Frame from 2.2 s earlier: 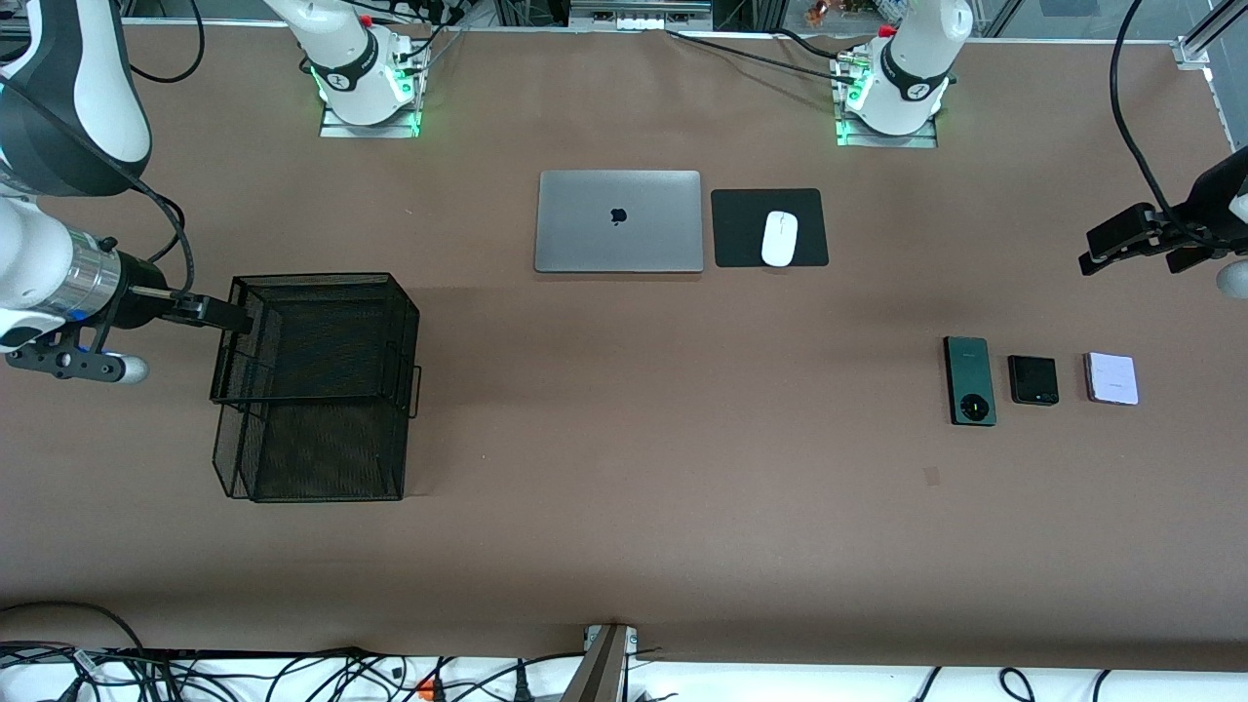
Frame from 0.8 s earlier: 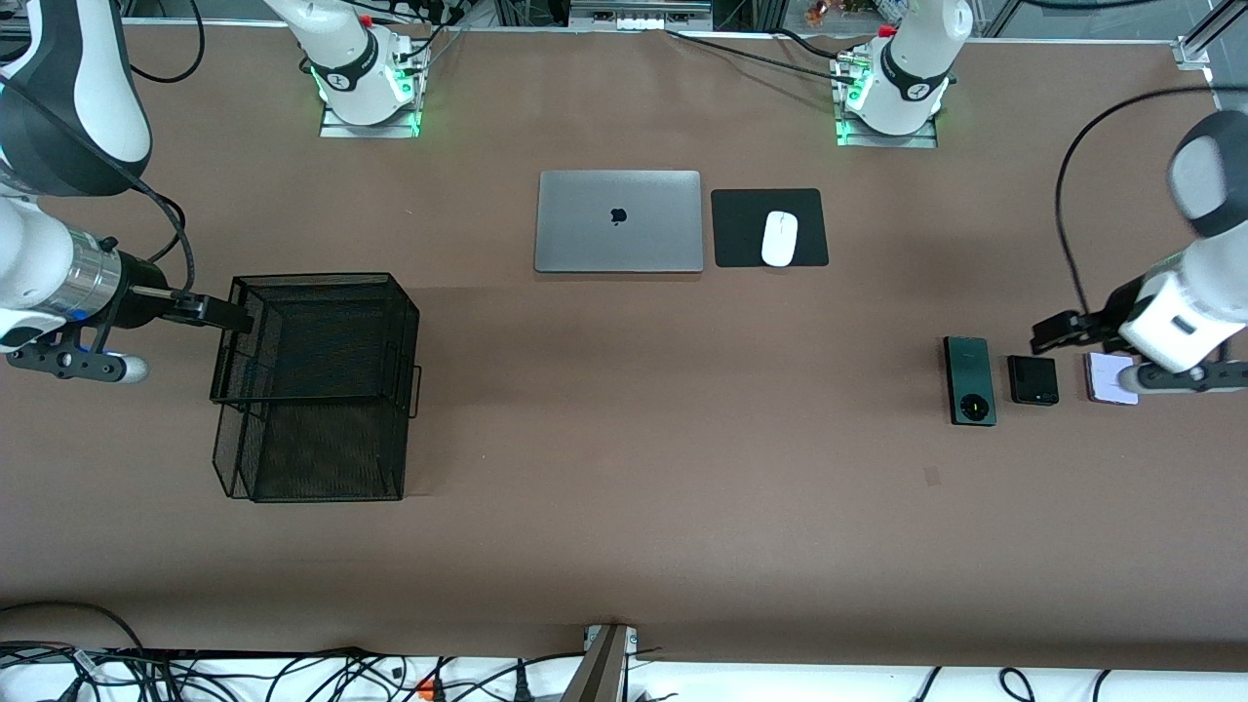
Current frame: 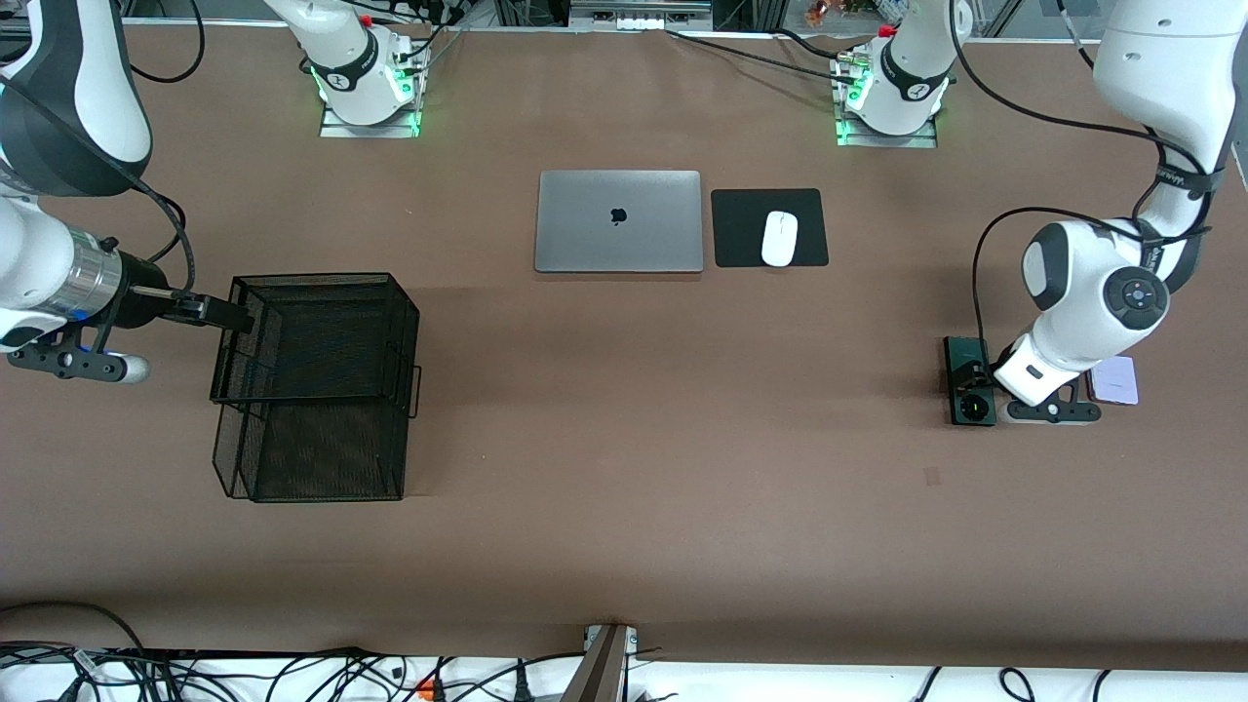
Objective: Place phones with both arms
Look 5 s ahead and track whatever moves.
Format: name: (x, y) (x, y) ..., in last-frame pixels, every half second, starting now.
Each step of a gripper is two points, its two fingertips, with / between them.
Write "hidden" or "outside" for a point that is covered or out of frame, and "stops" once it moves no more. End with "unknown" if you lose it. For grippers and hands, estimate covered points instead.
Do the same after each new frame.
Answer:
dark green smartphone: (969, 380) (969, 380) (969, 380) (970, 381) (971, 382) (970, 388) (944, 411) (805, 404) (683, 382) (615, 368) (600, 365)
robot's left gripper: (960, 391)/(1014, 393) (957, 389)/(1010, 392) (953, 384)/(1005, 387) (944, 378)/(995, 382) (948, 380)/(991, 382) (949, 380)/(991, 382) (933, 412)/(975, 414) (780, 403)/(822, 400) (656, 380)/(699, 375) (589, 365)/(629, 362) (572, 365)/(618, 361)

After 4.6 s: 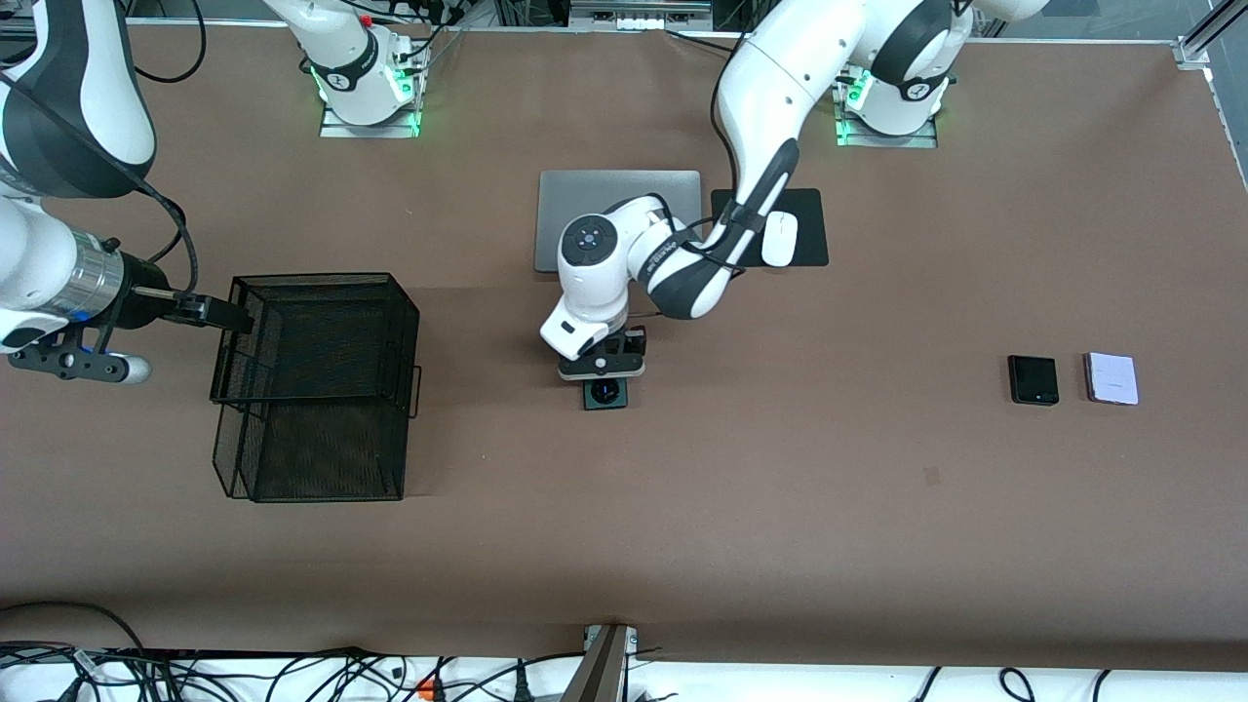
dark green smartphone: (603, 365) (600, 365) (599, 365) (599, 365) (599, 365) (599, 365) (599, 365) (599, 365) (598, 367) (596, 371) (487, 405)
black folded flip phone: (1033, 380) (1033, 380) (1033, 380) (1033, 380) (1033, 380) (1033, 380) (1033, 380) (1033, 380) (1033, 382) (1034, 385) (1026, 415)
robot's left gripper: (582, 363)/(623, 360) (569, 369)/(619, 364) (632, 407)/(687, 394) (787, 408)/(843, 394) (958, 399)/(1016, 395) (1030, 370)/(1086, 376) (1022, 366)/(1073, 372) (1009, 373)/(1059, 379) (1007, 377)/(1053, 382) (1013, 382)/(1053, 386) (1005, 413)/(1047, 415)
robot's right gripper: (186, 317)/(248, 327) (191, 317)/(253, 327) (211, 325)/(274, 331) (379, 340)/(440, 345) (531, 345)/(585, 341) (565, 355)/(615, 345) (572, 365)/(620, 353) (573, 372)/(620, 357) (573, 373)/(620, 358) (575, 376)/(614, 363) (462, 403)/(512, 398)

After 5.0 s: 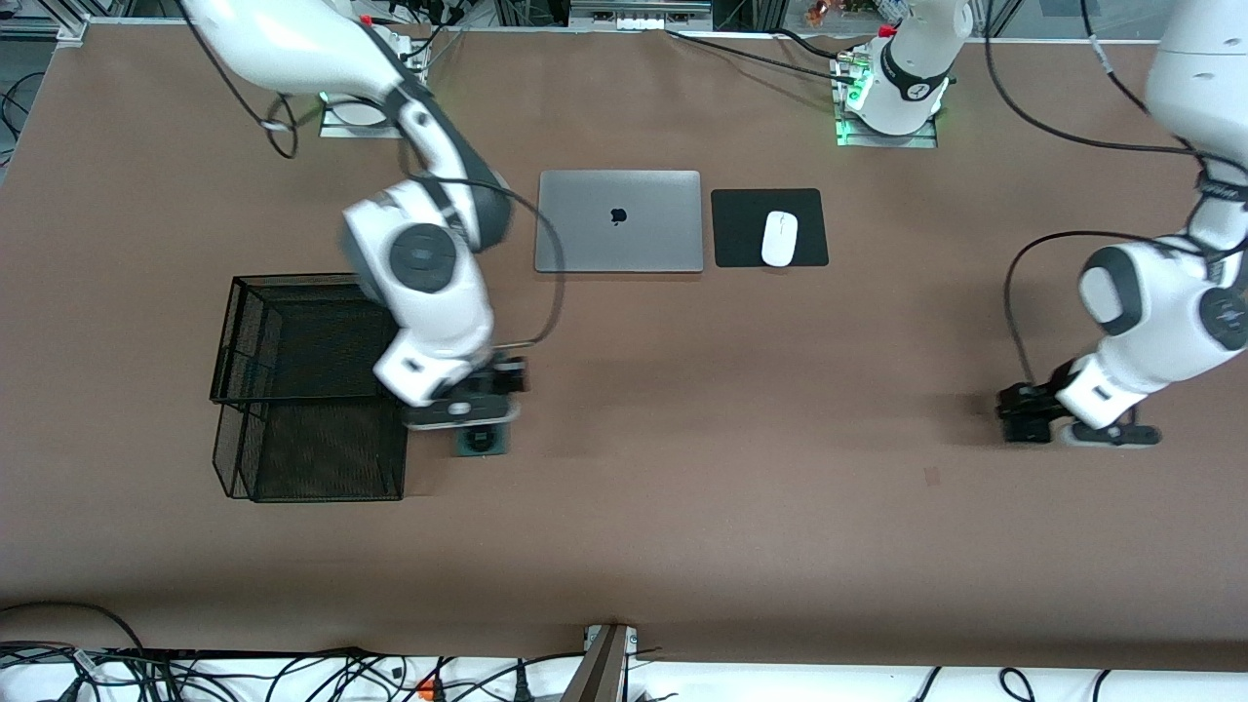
dark green smartphone: (484, 406) (335, 380) (272, 333) (266, 327) (270, 340) stops
black folded flip phone: (1026, 415) (883, 421) (725, 396) (635, 377) (600, 364) stops
robot's left gripper: (1003, 414)/(1045, 416) (858, 422)/(899, 420) (690, 393)/(732, 387) (606, 375)/(647, 371) (571, 358)/(613, 356) (566, 363)/(614, 360) (597, 384)/(650, 374) (744, 405)/(798, 389) (946, 395)/(1006, 392) (1069, 378)/(1130, 381) (1082, 361)/(1134, 370)
robot's right gripper: (457, 403)/(508, 399) (301, 380)/(358, 379) (230, 331)/(283, 328) (240, 326)/(289, 323) (250, 343)/(296, 342) (244, 349)/(300, 349) (240, 348)/(298, 351) (429, 349)/(488, 356) (558, 380)/(610, 377) (567, 384)/(616, 377) (567, 378)/(616, 369)

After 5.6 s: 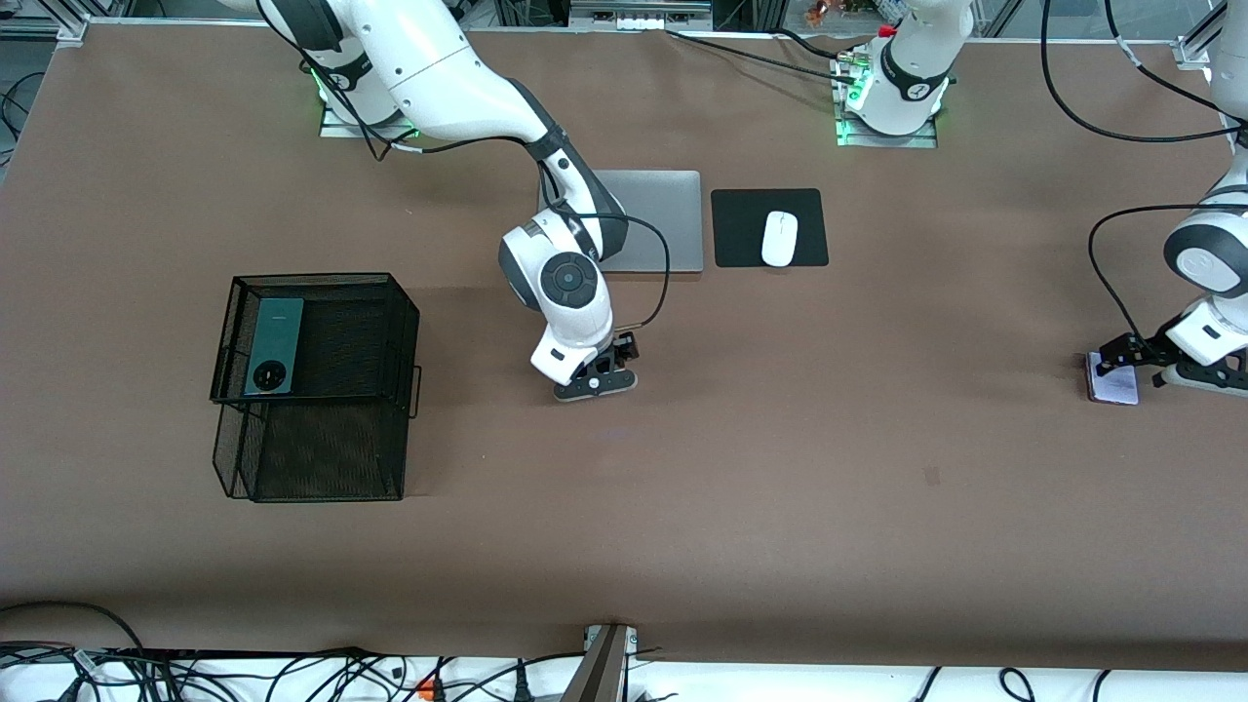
black folded flip phone: (593, 363) (545, 368) (496, 374) (444, 368) (389, 353) (337, 340) stops
lilac folded flip phone: (1111, 378) (1112, 378) (1113, 378) (1100, 388) (1073, 407) (1040, 424) (892, 414) (751, 395) (651, 388) (590, 364) (583, 355)
robot's left gripper: (1102, 373)/(1154, 382) (1098, 383)/(1147, 387) (1091, 384)/(1138, 387) (1091, 386)/(1134, 388) (1073, 407)/(1111, 405) (1014, 442)/(1053, 432) (868, 442)/(907, 423) (740, 410)/(779, 389) (634, 400)/(675, 384) (568, 372)/(611, 367) (557, 367)/(605, 362)
robot's right gripper: (571, 371)/(619, 363) (575, 371)/(616, 363) (523, 384)/(570, 380) (351, 363)/(407, 362) (297, 347)/(347, 346) (314, 351)/(362, 349) (307, 355)/(364, 353) (300, 359)/(361, 356) (295, 357)/(357, 354) (295, 357)/(357, 354) (283, 343)/(347, 341)

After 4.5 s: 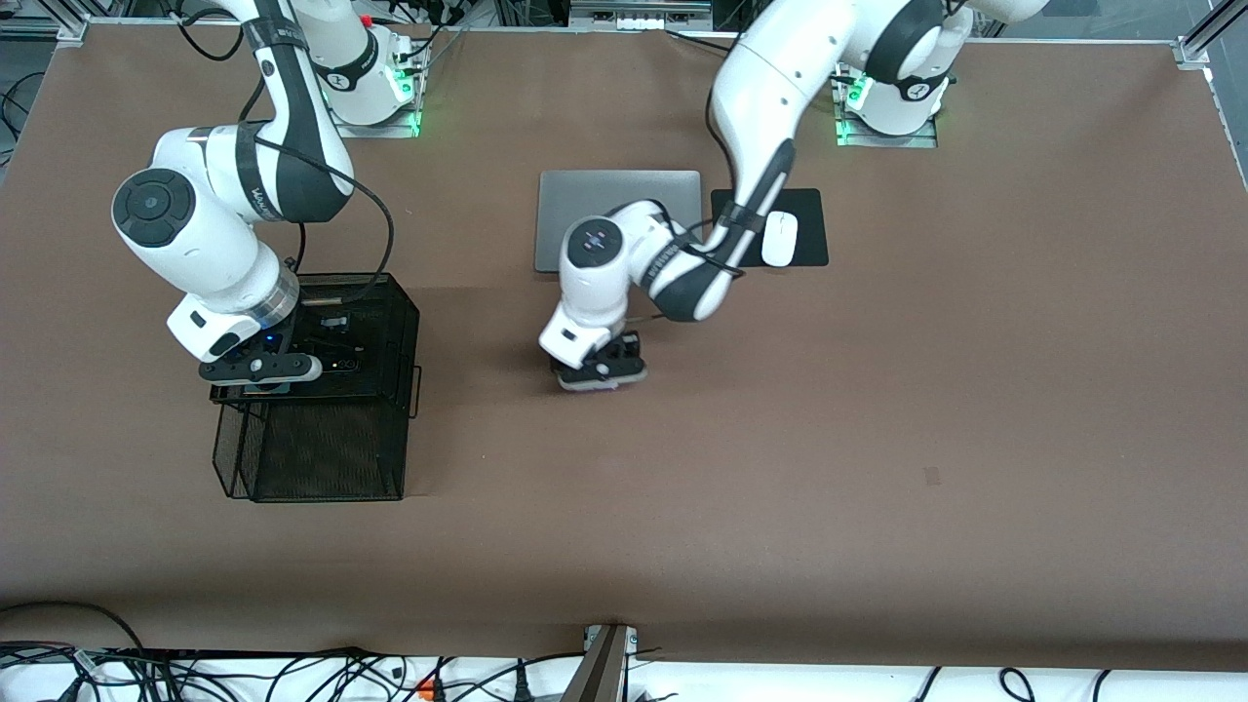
lilac folded flip phone: (591, 365) (583, 355) hidden (583, 355) (583, 355) (583, 355) (583, 355) (583, 355) (583, 355) (565, 367) (412, 384)
robot's left gripper: (570, 375)/(614, 369) (557, 365)/(604, 361) (598, 410)/(652, 398) (815, 430)/(877, 413) (1026, 366)/(1101, 359) (1055, 296)/(1131, 295) (1028, 265)/(1102, 270) (1032, 261)/(1107, 265) stops
robot's right gripper: (295, 357)/(357, 354) (283, 343)/(347, 341) (301, 338)/(363, 341) (472, 334)/(532, 341) (557, 349)/(610, 350) (566, 357)/(616, 350) (559, 361)/(608, 351) (558, 362)/(606, 352) (562, 365)/(606, 356) (548, 380)/(593, 373) (384, 395)/(441, 393)

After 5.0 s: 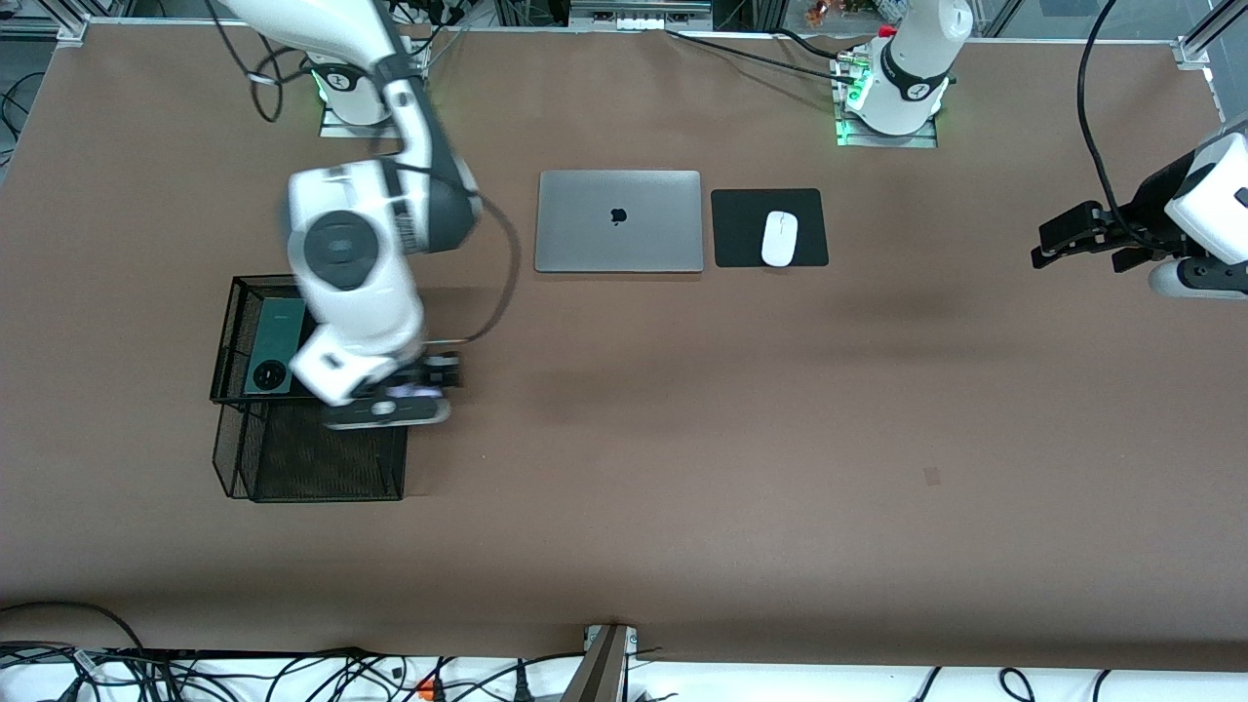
lilac folded flip phone: (408, 384) (308, 415) (312, 429) (305, 431) (311, 431) stops
robot's right gripper: (379, 395)/(437, 393) (278, 417)/(333, 417) (290, 436)/(341, 436) (281, 437)/(330, 435) (296, 439)/(348, 438) (285, 441)/(340, 440) (231, 382)/(290, 381) (184, 303)/(252, 306) (178, 318)/(248, 322) (165, 344)/(234, 347) (178, 315)/(246, 321)

